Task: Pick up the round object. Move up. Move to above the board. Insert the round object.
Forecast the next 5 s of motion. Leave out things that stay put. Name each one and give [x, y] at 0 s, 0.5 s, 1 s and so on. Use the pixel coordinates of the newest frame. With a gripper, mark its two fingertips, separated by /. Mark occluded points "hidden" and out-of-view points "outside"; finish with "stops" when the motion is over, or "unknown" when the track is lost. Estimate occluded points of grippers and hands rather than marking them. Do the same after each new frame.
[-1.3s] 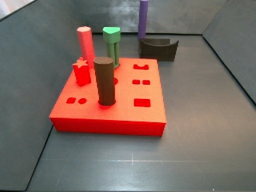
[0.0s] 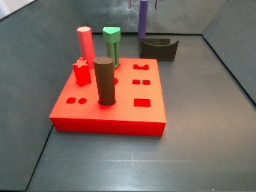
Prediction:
purple cylinder: [143, 20] [143, 20] [143, 20] [143, 20] [144, 20] [144, 20] [142, 14] [138, 6] [134, 1] [133, 2] [130, 3]
gripper: [155, 9]/[132, 8] [158, 14]/[137, 13] [155, 14]/[135, 12] [153, 13]/[141, 13] [150, 12]/[141, 12] [150, 13]/[141, 13] [152, 1]/[142, 1] outside outside outside outside

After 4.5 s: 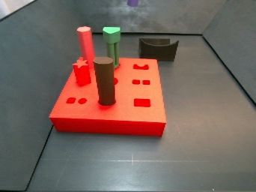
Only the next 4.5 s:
purple cylinder: [133, 2] [130, 3] [127, 5] [126, 8] [126, 14] [122, 28] [116, 44] [111, 49] [108, 52] [109, 59]
gripper: outside outside outside outside outside [134, 12]/[114, 11] [126, 38]/[108, 38] [121, 39]/[103, 39] [117, 42]/[99, 41] [122, 57]/[105, 56]

